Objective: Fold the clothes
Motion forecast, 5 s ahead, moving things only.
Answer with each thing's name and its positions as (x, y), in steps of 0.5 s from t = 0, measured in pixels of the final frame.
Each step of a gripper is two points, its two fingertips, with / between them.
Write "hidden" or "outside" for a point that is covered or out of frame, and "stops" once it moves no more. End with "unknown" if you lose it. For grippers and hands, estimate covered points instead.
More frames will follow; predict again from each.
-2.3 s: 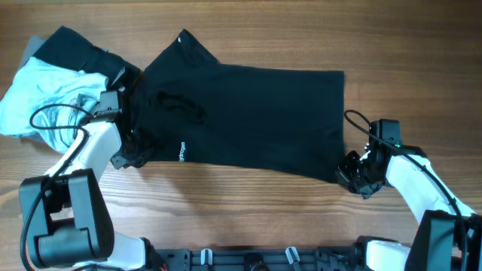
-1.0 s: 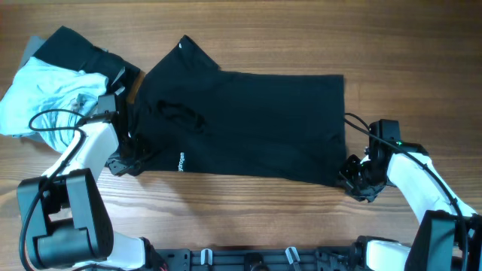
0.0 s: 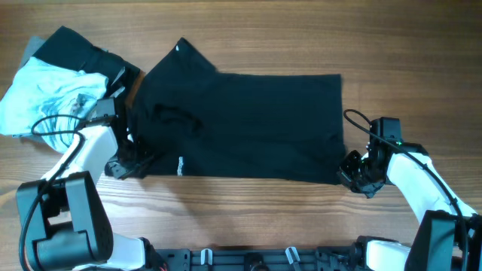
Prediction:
black t-shirt with white logo: (230, 123) (220, 129) (220, 129) (220, 129) (220, 129) (221, 130) (221, 131) (222, 137) (224, 147) stops
robot's left gripper: (142, 169)/(143, 169) (121, 178)/(139, 166) (153, 79)/(161, 77) (166, 56)/(191, 54) (180, 60)/(180, 60) (167, 53)/(167, 53) (168, 74)/(168, 74) (157, 92)/(158, 92) (147, 130)/(147, 130) (129, 154)/(166, 148) (131, 149)/(167, 144)
robot's right gripper: (343, 181)/(343, 181) (341, 175)/(351, 184) (345, 89)/(358, 94) (338, 100)/(350, 106) (338, 89)/(351, 96) (328, 82)/(341, 87) (321, 77)/(328, 79) (335, 81)/(336, 81) (344, 133)/(345, 133) (332, 135)/(366, 146) (323, 150)/(341, 157)

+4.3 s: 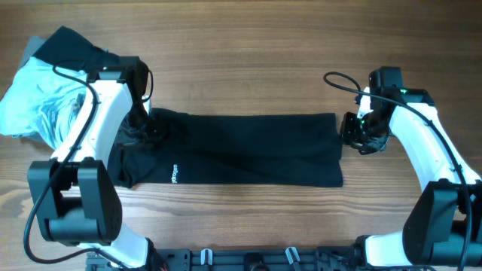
black t-shirt with white logo: (224, 149) (224, 149) (224, 150) (241, 148) (254, 146) (253, 146) (254, 146) (271, 146) (253, 143) (255, 139) (266, 140)
robot's left gripper: (145, 150)/(149, 149) (130, 151)/(167, 145) (131, 147)/(167, 141) (133, 138)/(169, 132) (148, 134)/(182, 125) (151, 134)/(185, 125) (174, 151)/(202, 142) (212, 147)/(229, 144) (211, 156)/(211, 156) (223, 111)/(223, 111) (286, 140)/(313, 149)
robot's right gripper: (339, 140)/(355, 146) (329, 141)/(358, 152) (324, 159)/(325, 160) (386, 124)/(387, 124) (306, 128)/(308, 128) (289, 127)/(315, 129) (314, 140)/(315, 140) (314, 137)/(314, 137) (315, 137)/(315, 137) (319, 135)/(319, 135) (326, 132)/(334, 135)

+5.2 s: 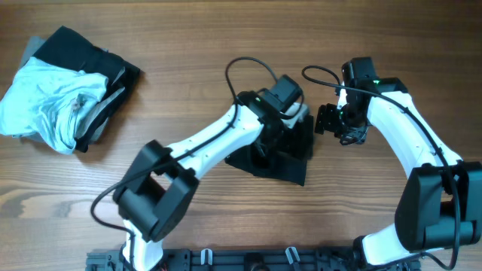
black t-shirt with white logo: (269, 142) (267, 140) (265, 139) (265, 139) (265, 139) (266, 139) (269, 139) (270, 139) (270, 139) (280, 140) (282, 141)
robot's left gripper: (279, 146)/(310, 156) (186, 89)/(218, 87) (168, 89)/(200, 85) (168, 92)/(199, 88) (167, 93)/(202, 89) (167, 93)/(202, 89) (168, 96)/(203, 91) (180, 99)/(192, 97) (181, 99)/(192, 98) (184, 103)/(205, 100) (212, 111)/(212, 111)
robot's right gripper: (318, 130)/(343, 137) (266, 128)/(288, 126) (260, 129)/(262, 129) (305, 125)/(305, 125) (273, 144)/(288, 138) (308, 140)/(308, 140) (326, 146)/(326, 146) (311, 138)/(328, 137) (280, 120)/(292, 124) (316, 140)/(318, 141) (310, 129)/(310, 129)

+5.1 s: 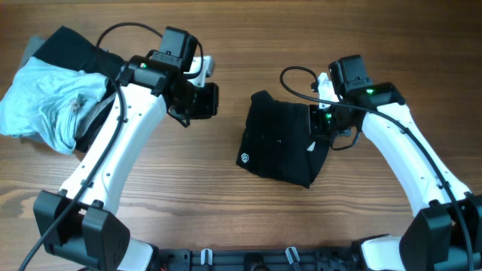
black t-shirt with white logo: (282, 141) (282, 141) (282, 141) (270, 139) (260, 138) (260, 138) (260, 138) (262, 138) (256, 134) (197, 105) (139, 75)
robot's left gripper: (216, 111)/(216, 111) (223, 111)/(236, 111) (267, 145)/(267, 145) (232, 134)/(232, 134) (209, 87)/(226, 84) (199, 121)/(225, 116) (207, 140)/(238, 130) (218, 155)/(242, 138) (242, 150)/(261, 135) (248, 140)/(250, 139) (187, 94)/(189, 94)
robot's right gripper: (307, 129)/(307, 129) (289, 163)/(289, 163) (321, 134)/(323, 134) (330, 126)/(331, 127) (300, 123)/(301, 123) (281, 147)/(281, 147) (280, 146)/(281, 146) (280, 145)/(281, 146) (280, 145)/(281, 146) (282, 147)/(282, 148) (294, 124)/(296, 123)

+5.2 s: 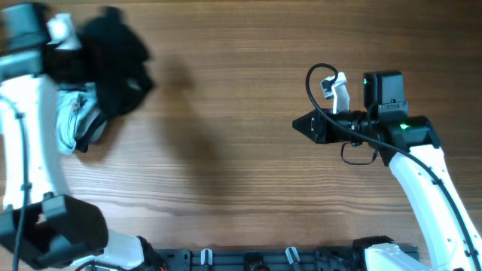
black t-shirt with white logo: (111, 62) (51, 81) (45, 84) stops
robot's left gripper: (98, 63)/(99, 62) (36, 109)/(56, 79) outside/(22, 62) (95, 99)/(148, 105) (93, 108)/(147, 114) (92, 108)/(147, 114) (92, 109)/(146, 114) (91, 109)/(146, 114) (91, 109)/(146, 114) (79, 109)/(137, 113) (67, 114)/(128, 117)
robot's right gripper: (295, 124)/(298, 124) (295, 124)/(298, 124) (299, 122)/(300, 122) (322, 106)/(353, 99) (319, 98)/(350, 105) (333, 111)/(379, 91) (328, 149)/(372, 133) (317, 149)/(355, 135) stops

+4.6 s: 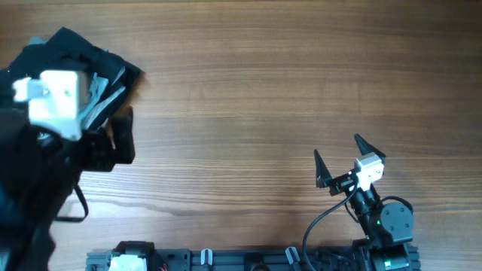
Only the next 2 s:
robot's left gripper: (68, 104)/(129, 108) (76, 125)/(134, 128) (105, 148)/(151, 148) (124, 144)/(164, 144) (124, 144)/(164, 144)

